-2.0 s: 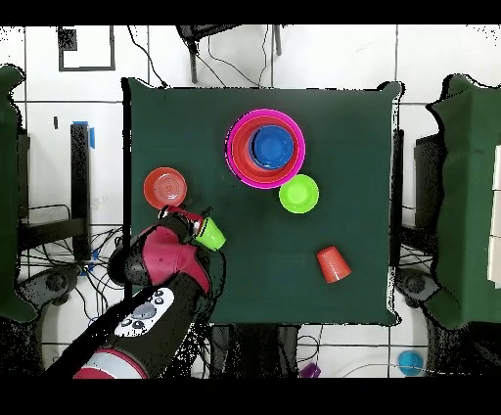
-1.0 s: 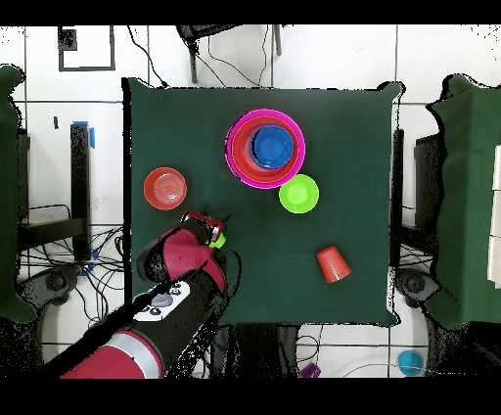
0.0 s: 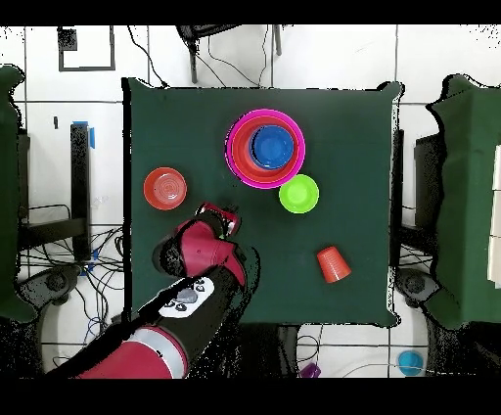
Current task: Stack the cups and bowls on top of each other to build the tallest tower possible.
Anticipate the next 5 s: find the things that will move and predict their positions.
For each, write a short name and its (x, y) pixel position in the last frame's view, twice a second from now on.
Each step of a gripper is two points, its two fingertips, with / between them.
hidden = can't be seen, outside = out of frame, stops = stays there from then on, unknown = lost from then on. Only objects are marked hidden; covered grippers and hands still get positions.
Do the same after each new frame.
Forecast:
gripper: (235, 204)/(235, 204) (233, 202)/(235, 204) (228, 200)/(240, 206) (227, 198)/(240, 205) (220, 198)/(233, 204) (209, 207)/(223, 213) (203, 214)/(216, 219) (203, 214)/(216, 220) (203, 214)/(216, 220) (193, 216)/(206, 221) (186, 215)/(199, 221)

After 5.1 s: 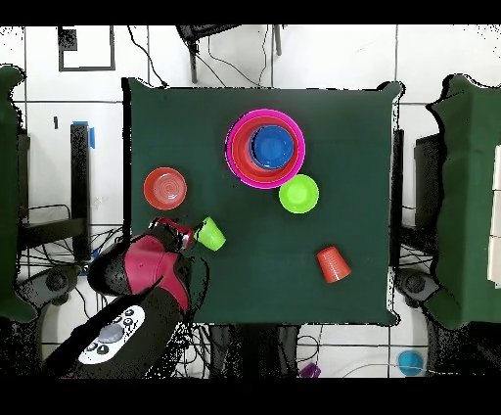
gripper: (187, 215)/(200, 220) (195, 213)/(208, 219) (199, 215)/(212, 221) (207, 213)/(220, 220) (214, 206)/(226, 212) (212, 203)/(225, 209) (196, 207)/(209, 212) (180, 219)/(194, 223) (182, 212)/(197, 217) (191, 214)/(205, 220) (195, 220)/(210, 226)

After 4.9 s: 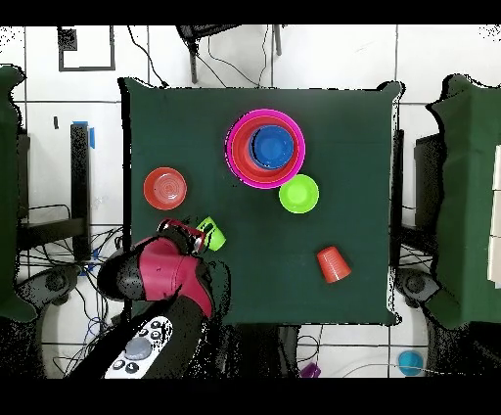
gripper: (195, 217)/(209, 223) (197, 226)/(211, 232) (198, 229)/(212, 235) (197, 218)/(212, 223) (202, 211)/(216, 216) (210, 217)/(224, 220) (210, 217)/(224, 220) (209, 216)/(217, 217) (212, 216)/(212, 216) (212, 216)/(212, 216) (202, 216)/(216, 218)

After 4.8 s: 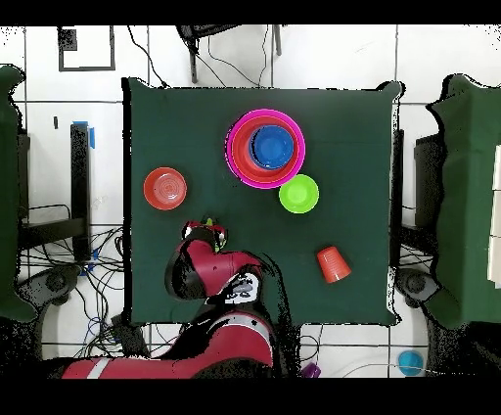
green plastic cup: (211, 235) (211, 235) (211, 235) (211, 235) (211, 235) (213, 237) (216, 239) (216, 239) (212, 234) (213, 232) (224, 222)
gripper: (207, 216)/(214, 217) (201, 216)/(215, 219) (200, 217)/(215, 220) (195, 220)/(209, 223) (199, 222)/(214, 225) (206, 224)/(220, 227) (221, 227)/(222, 227) (226, 228)/(226, 228) (222, 226)/(222, 226) (226, 228)/(226, 228) (242, 214)/(242, 214)

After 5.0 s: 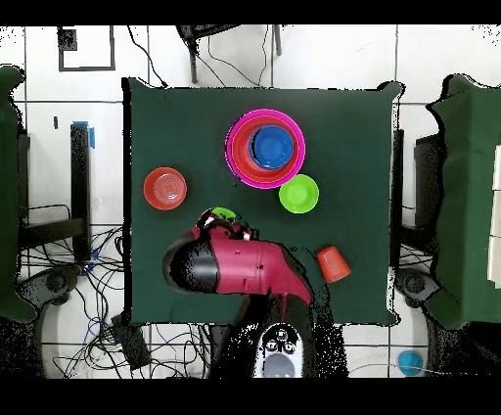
green plastic cup: (222, 225) (242, 197) (257, 173) (260, 155) (256, 127) (248, 91) (245, 49) (245, 29) (248, 38) (251, 51) (251, 65)
gripper: (241, 215)/(241, 215) (269, 182)/(269, 182) (279, 163)/(279, 163) (279, 145)/(279, 145) (276, 110)/(276, 110) (264, 71)/(264, 71) (272, 16)/(272, 16) (273, 5)/(273, 5) (271, 21)/(271, 21) (272, 37)/(272, 37) (265, 53)/(265, 53)

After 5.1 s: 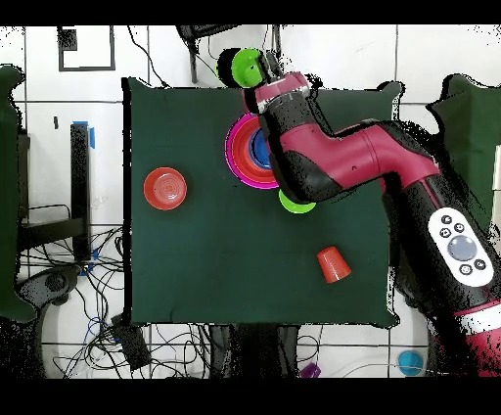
green plastic cup: (250, 68) (248, 68) (260, 65) (271, 73) (275, 87) (267, 98) (255, 105) (251, 103) (261, 100) (274, 101) (276, 102)
gripper: (265, 53)/(265, 53) (262, 55)/(262, 55) (272, 49)/(272, 49) (289, 56)/(289, 56) (291, 75)/(291, 75) (285, 84)/(285, 84) (272, 91)/(272, 91) (264, 89)/(264, 89) (271, 86)/(271, 86) (290, 86)/(290, 86) (291, 87)/(291, 87)

